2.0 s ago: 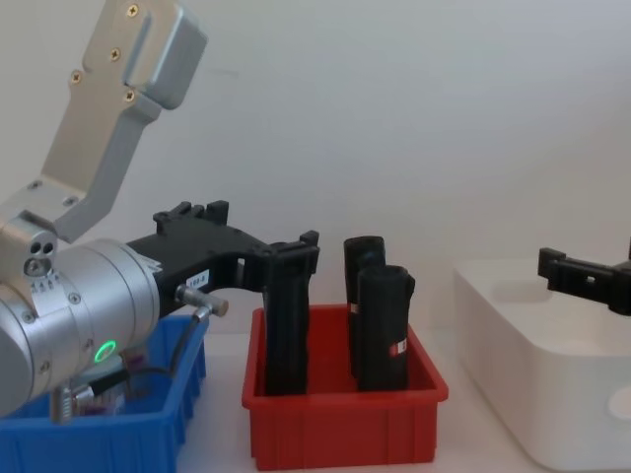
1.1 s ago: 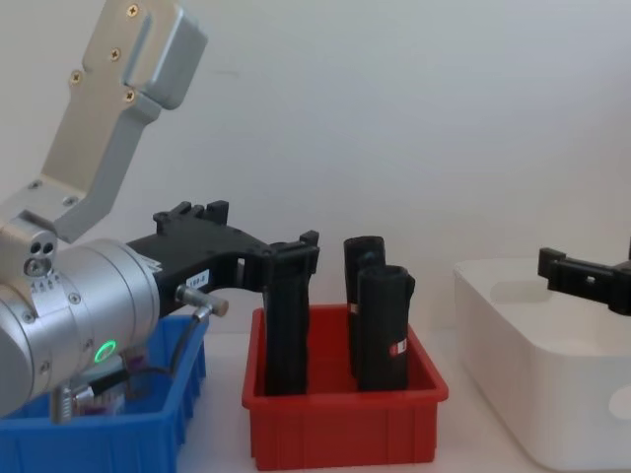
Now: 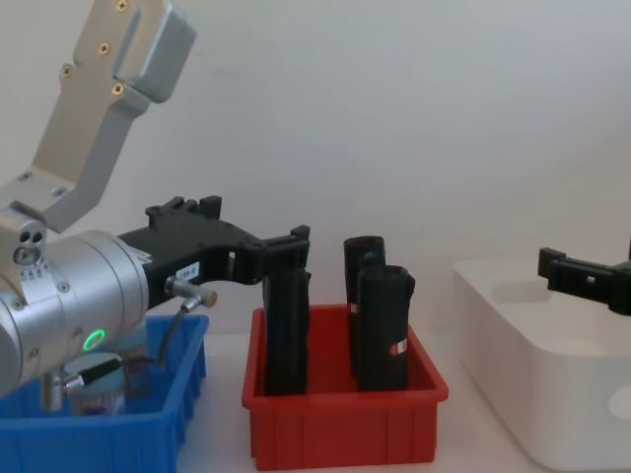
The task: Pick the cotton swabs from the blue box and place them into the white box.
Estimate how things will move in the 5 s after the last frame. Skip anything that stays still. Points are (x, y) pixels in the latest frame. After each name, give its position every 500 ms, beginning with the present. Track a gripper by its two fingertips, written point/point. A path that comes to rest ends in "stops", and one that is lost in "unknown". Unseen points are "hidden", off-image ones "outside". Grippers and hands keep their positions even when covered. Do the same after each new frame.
clear cotton swab jar with light blue lid: (97, 396) (97, 396) (97, 396) (97, 396) (97, 396) (97, 396) (97, 396) (97, 396) (99, 395) (104, 377) (124, 332)
left gripper: (301, 237)/(212, 205) (252, 236)/(170, 211) (208, 250)/(128, 231) (174, 277)/(96, 262) (146, 305)/(69, 294) (135, 327)/(61, 319) (143, 344)/(69, 337) (138, 363)/(69, 355) (128, 371)/(81, 363) (130, 354)/(88, 346) (152, 303)/(108, 294)

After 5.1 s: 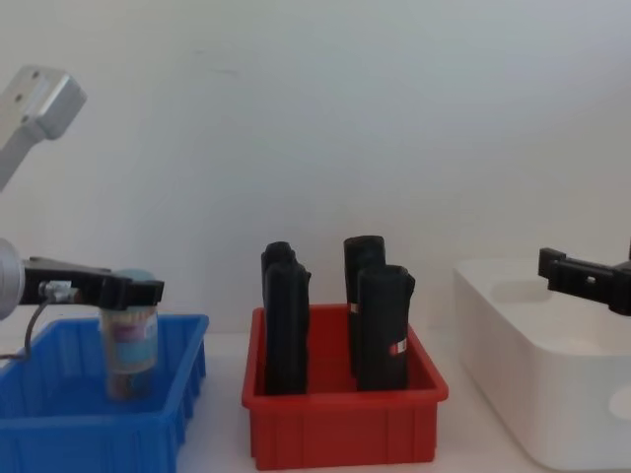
clear cotton swab jar with light blue lid: (129, 321) (170, 283) (228, 255) (287, 248) (323, 247) (333, 247) stops
left gripper: (158, 292)/(112, 282) (197, 252)/(152, 240) (253, 224)/(211, 210) (314, 214)/(271, 198) (352, 213)/(308, 195) (363, 212)/(320, 193) stops
right gripper: (546, 261)/(629, 246) (546, 261)/(629, 246) (546, 261)/(629, 246) (546, 261)/(629, 246) (540, 263)/(624, 247) (502, 273)/(586, 248) (439, 288)/(513, 247) (373, 301)/(437, 245) (340, 298)/(403, 239) (321, 297)/(384, 238) (315, 288)/(361, 247)

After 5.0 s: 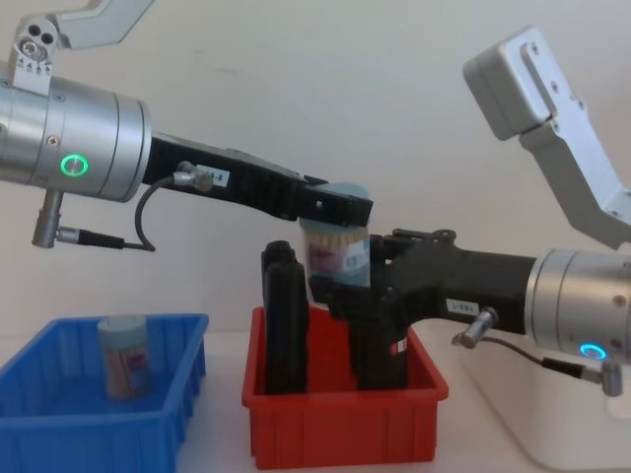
clear cotton swab jar with light blue lid: (336, 246) (330, 244) (351, 243) (424, 238) (540, 228) (596, 252) (611, 297) (623, 333) hidden hidden hidden
right gripper: (315, 288)/(361, 247) (311, 284)/(355, 247) (332, 281)/(377, 245) (406, 273)/(454, 241) (516, 259)/(568, 236) (570, 266)/(617, 250) (588, 288)/(624, 276) (602, 301)/(629, 293) (602, 279)/(629, 272) (603, 257)/(629, 251) (605, 240)/(629, 235)

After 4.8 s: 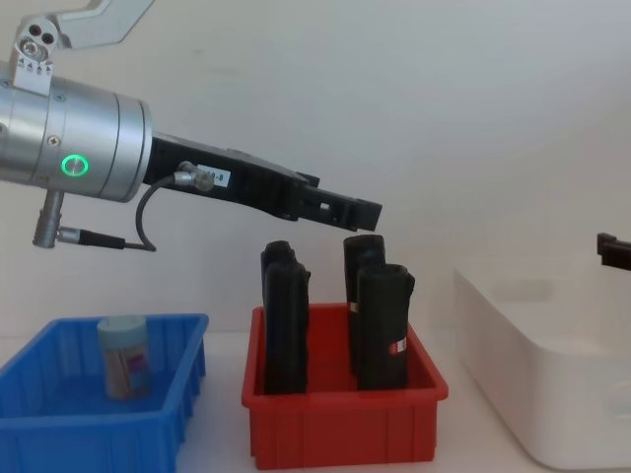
left gripper: (376, 217)/(314, 188) (374, 219)/(312, 189) (366, 232)/(299, 197) (354, 240)/(279, 203) (335, 242)/(252, 207) (326, 242)/(240, 208) (318, 242)/(228, 210) (311, 242)/(219, 211) stops
right gripper: (603, 244)/(629, 238) (604, 237)/(629, 232) (587, 247)/(629, 240) (560, 258)/(629, 244) (546, 261)/(629, 246) (544, 262)/(629, 247) (542, 263)/(628, 248) (532, 265)/(618, 248) (494, 268)/(573, 245) (452, 274)/(523, 247) (413, 284)/(478, 255)

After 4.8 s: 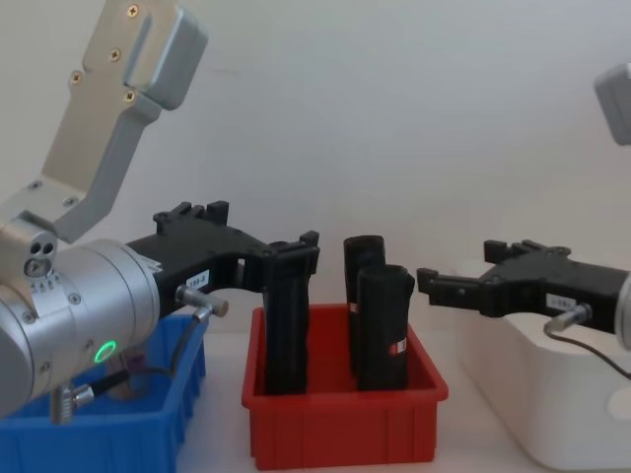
black folded umbrella with red label: (383, 345) (383, 345) (383, 345) (383, 345) (381, 343) (384, 312) (388, 273) (441, 211) (515, 167) hidden hidden
right gripper: (424, 280)/(490, 251) (398, 291)/(459, 261) (378, 301)/(435, 272) (364, 310)/(414, 283) (359, 311)/(399, 289) (365, 279)/(402, 259) (373, 239)/(410, 220) (428, 175)/(469, 158) (509, 125)/(552, 111) outside outside

